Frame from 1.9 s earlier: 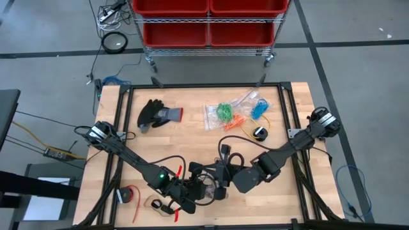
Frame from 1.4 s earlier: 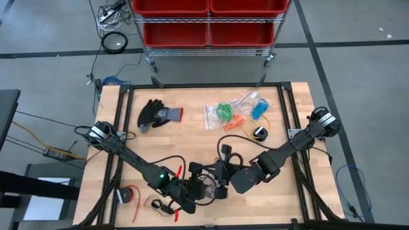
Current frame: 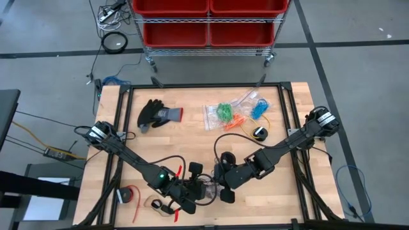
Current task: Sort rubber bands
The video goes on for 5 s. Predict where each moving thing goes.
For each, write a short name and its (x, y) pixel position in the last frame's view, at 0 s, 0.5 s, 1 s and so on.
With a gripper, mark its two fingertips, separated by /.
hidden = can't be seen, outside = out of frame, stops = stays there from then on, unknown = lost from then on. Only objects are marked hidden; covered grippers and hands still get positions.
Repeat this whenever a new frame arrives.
brown rubber band: (219, 164) hidden hidden (220, 164) (220, 164) (220, 164) (220, 162) hidden hidden (243, 174) (242, 175)
robot's right gripper: (212, 181)/(212, 181) (213, 186)/(213, 186) (211, 183)/(211, 183) (220, 185)/(221, 177) (233, 181)/(235, 175) (223, 171)/(225, 166) (225, 165)/(225, 165) (243, 161)/(243, 161) (246, 166)/(247, 165) (245, 168)/(246, 166) (237, 175)/(238, 173)

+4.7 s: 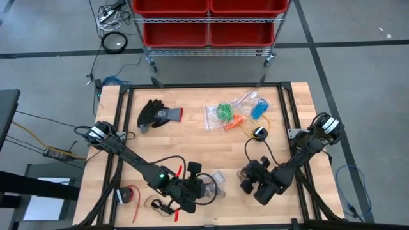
brown rubber band: (243, 174) (242, 176) (242, 176) (240, 173) hidden (235, 162) stops
robot's right gripper: (244, 169)/(244, 169) (236, 174)/(239, 171) (237, 176)/(239, 172) (238, 169)/(238, 169) (236, 159)/(236, 159) (234, 157)/(234, 157) (238, 159)/(240, 156) (242, 164)/(242, 163) (239, 168)/(244, 162) (241, 165)/(241, 165) (237, 157)/(237, 157)

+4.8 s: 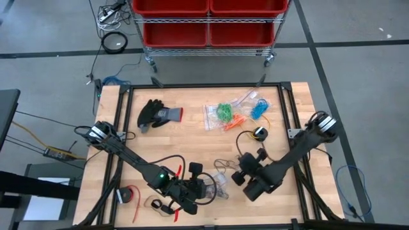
clear plastic bag of brown rubber bands: (216, 186) (217, 187) (217, 187) (217, 187) (218, 187) (218, 187) (219, 188) (223, 190) (228, 192) (231, 193) (230, 194)
brown rubber band: (238, 164) (238, 163) (238, 163) (238, 164) (238, 163) (238, 162) (236, 160) (233, 157) (228, 153) (222, 149) (214, 154)
robot's left gripper: (209, 187)/(209, 187) (210, 187)/(210, 187) (210, 187)/(210, 187) (210, 187)/(210, 187) (211, 188)/(211, 188) (211, 188)/(211, 188) (211, 188)/(211, 188) (213, 189)/(213, 189) (220, 192)/(220, 192) stops
robot's right gripper: (239, 159)/(239, 159) (231, 162)/(231, 162) (238, 162)/(239, 162) (244, 163)/(244, 163) (237, 163)/(242, 159) (236, 167)/(241, 162) (239, 161)/(240, 161) (239, 159)/(239, 159) (230, 156)/(230, 156) (224, 153)/(224, 153) (219, 156)/(219, 156)

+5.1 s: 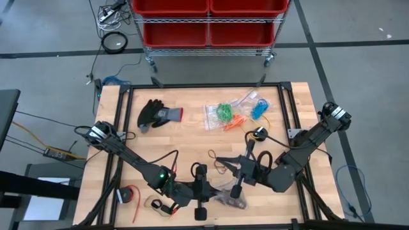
clear plastic bag of brown rubber bands: (229, 195) (220, 189) (217, 187) (217, 188) (217, 188) (217, 188) (217, 188) (217, 188) (217, 189) (216, 188) (215, 187)
brown rubber band: (213, 155) (210, 166) (208, 175) (206, 174) (206, 173) (206, 174) (207, 177) hidden hidden hidden hidden
robot's left gripper: (222, 193)/(222, 193) (213, 188)/(213, 188) (212, 186)/(212, 187) (212, 187)/(212, 187) (212, 187)/(212, 187) (212, 187)/(212, 187) (212, 187)/(212, 187) (212, 187)/(212, 187) (212, 187)/(212, 187) (212, 186)/(212, 186) (208, 184)/(208, 184)
robot's right gripper: (217, 158)/(217, 158) (216, 170)/(216, 170) (209, 180)/(209, 180) (211, 175)/(211, 175) (210, 176)/(210, 176) (210, 176)/(210, 176) (211, 178)/(211, 178) (215, 183)/(215, 183) (220, 187)/(220, 187) (221, 187)/(221, 185) (219, 186)/(221, 178)

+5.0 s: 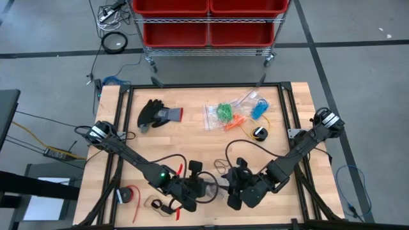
clear plastic bag of brown rubber bands: (215, 187) (207, 180) (202, 176) (198, 174) (198, 174) (198, 175) (199, 175) (199, 175) (199, 175) (201, 176) (204, 178)
brown rubber band: (221, 166) (221, 166) (221, 166) (221, 166) (221, 165) (220, 164) (220, 163) (218, 157) (217, 158) (213, 160) (201, 159)
robot's left gripper: (208, 184)/(208, 184) (199, 179)/(199, 179) (194, 176)/(194, 176) (193, 176)/(193, 176) (192, 176)/(192, 176) (193, 176)/(193, 176) (193, 176)/(193, 176) (193, 176)/(193, 176) (193, 176)/(193, 176) (195, 176)/(195, 176) (198, 178)/(198, 178)
robot's right gripper: (219, 186)/(221, 178) (228, 187)/(230, 179) (229, 180)/(232, 174) (224, 172)/(227, 167) (232, 173)/(236, 168) (225, 175)/(228, 170) (220, 168)/(224, 161) (217, 162)/(222, 155) (220, 160)/(220, 160) (215, 163)/(215, 163) (197, 165)/(197, 165)

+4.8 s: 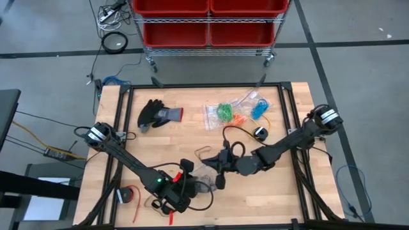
brown rubber band: (203, 153) (197, 167) (199, 172) (200, 173) (201, 174) (203, 175) (206, 175) (208, 176) (209, 175) (210, 173) (212, 171)
robot's right gripper: (203, 162)/(203, 162) (197, 172)/(197, 172) (203, 176)/(203, 176) (208, 178)/(208, 178) (204, 177)/(204, 177) (205, 183)/(205, 183) (209, 182)/(209, 182) (210, 184)/(210, 182) (211, 188)/(211, 184) (213, 185)/(213, 181) (217, 187)/(217, 182)

